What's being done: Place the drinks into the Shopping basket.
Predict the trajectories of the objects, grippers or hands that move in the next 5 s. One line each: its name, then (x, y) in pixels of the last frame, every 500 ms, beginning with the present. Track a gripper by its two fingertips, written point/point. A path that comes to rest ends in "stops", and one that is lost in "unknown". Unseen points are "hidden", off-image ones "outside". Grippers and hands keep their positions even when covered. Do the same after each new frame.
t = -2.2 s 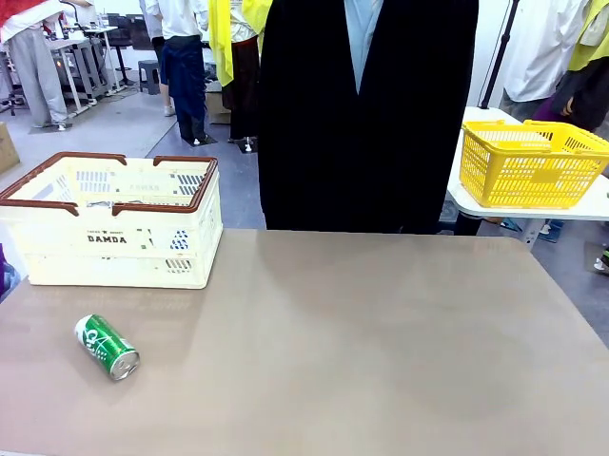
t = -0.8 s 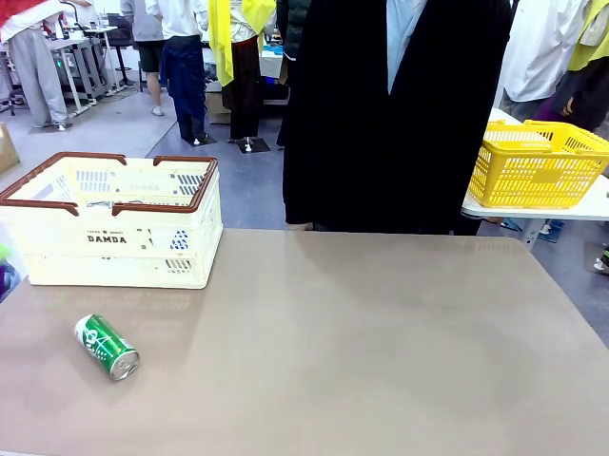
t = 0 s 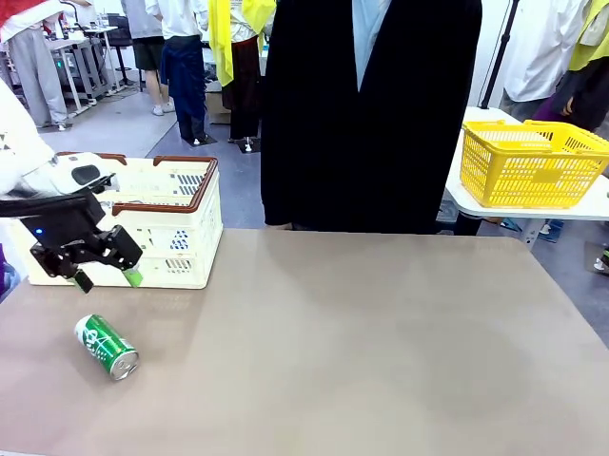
robot's left gripper: (135, 284)/(90, 288) (129, 282)/(86, 286) (110, 308)/(84, 291) (55, 329)/(85, 292) (5, 350)/(63, 314) (66, 315)/(107, 277) (86, 330)/(129, 298) (83, 335)/(128, 304) (83, 343)/(130, 315) (81, 352)/(130, 328) (79, 363)/(126, 342)

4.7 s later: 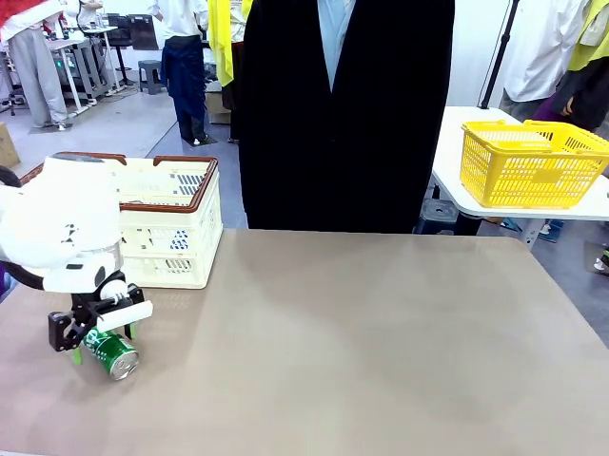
green Sprite can: (108, 347) (108, 347) (108, 344) (74, 266) (62, 167) (73, 115) (77, 118) (65, 175) (75, 189) (70, 189) hidden
robot's left gripper: (77, 360)/(127, 338) (87, 360)/(123, 344) (90, 358)/(120, 344) (47, 305)/(75, 285) (78, 173)/(79, 165) (92, 125)/(73, 126) (95, 129)/(75, 131) (83, 180)/(60, 178) (95, 194)/(71, 194) (88, 190)/(63, 188) (88, 199)/(63, 195)

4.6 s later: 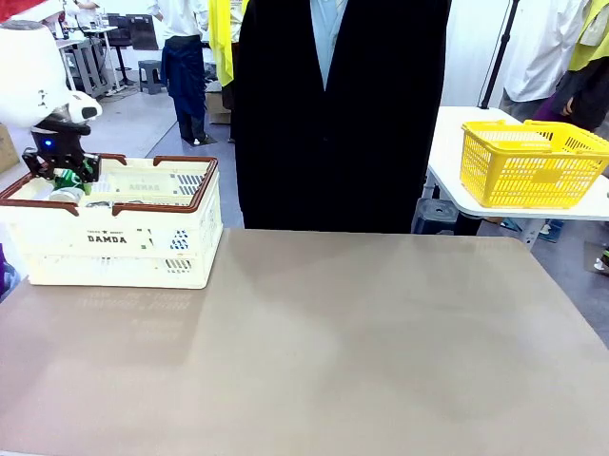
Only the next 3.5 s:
robot's left gripper: (86, 191)/(61, 189) (87, 199)/(63, 195) (93, 194)/(55, 187) (97, 172)/(59, 168) outside outside outside outside

